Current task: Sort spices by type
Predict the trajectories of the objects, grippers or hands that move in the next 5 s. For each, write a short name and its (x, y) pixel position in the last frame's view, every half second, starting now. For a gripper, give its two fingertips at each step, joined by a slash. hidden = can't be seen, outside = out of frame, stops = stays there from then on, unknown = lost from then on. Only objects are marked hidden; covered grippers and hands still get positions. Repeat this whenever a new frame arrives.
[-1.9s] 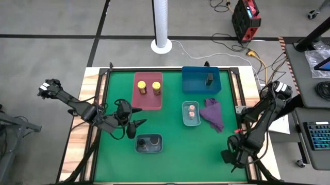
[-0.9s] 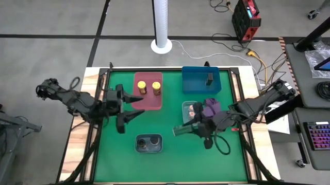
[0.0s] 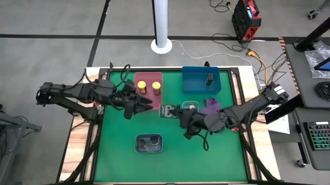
green spice box: (169, 112) (177, 97) (176, 97) (176, 98) (173, 96) (169, 93) (165, 90) (168, 89) (172, 87) (191, 73) (199, 72)
robot's left gripper: (152, 102)/(152, 107) (162, 99)/(162, 105) (172, 100)/(169, 106) (173, 99)/(172, 102) (170, 91)/(169, 94) (160, 88)/(159, 92) (161, 90)/(161, 94) (165, 92)/(165, 95) (165, 87)/(164, 94) (161, 86)/(161, 94) (155, 85)/(158, 92)
robot's right gripper: (171, 112)/(169, 112) (178, 98)/(178, 98) (177, 99)/(176, 99) (176, 100)/(176, 100) (177, 100)/(176, 99) (188, 81)/(194, 73) (178, 91)/(179, 85) (170, 93)/(170, 86) (170, 90)/(171, 87) (187, 74)/(189, 73) (198, 72)/(201, 71)

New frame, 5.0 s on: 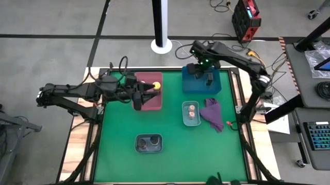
green spice box: (199, 72) (194, 77) stops
robot's left gripper: (155, 85)/(158, 92) (149, 83)/(153, 89) (139, 79)/(145, 85) (137, 79)/(143, 85) (137, 79)/(143, 85) (136, 78)/(142, 83) (136, 78)/(142, 84) (138, 79)/(144, 85) (139, 85)/(141, 96) (124, 85)/(124, 97) (120, 93)/(119, 103)
robot's right gripper: (198, 72)/(201, 71) (192, 76)/(195, 75) (193, 77)/(196, 77) (193, 76)/(196, 77) (193, 77)/(196, 77) (190, 76)/(197, 77) (191, 70)/(200, 69) (183, 77)/(191, 71) (187, 93)/(192, 85) (195, 109)/(194, 99) (206, 113)/(205, 104)

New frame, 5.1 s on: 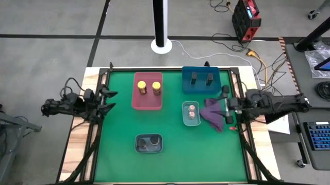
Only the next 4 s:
robot's left gripper: (118, 94)/(116, 104) (126, 101)/(125, 111) (131, 106)/(131, 116) (133, 107)/(133, 117) stops
robot's right gripper: (208, 113)/(207, 103) (213, 119)/(211, 111) (210, 121)/(208, 113) stops

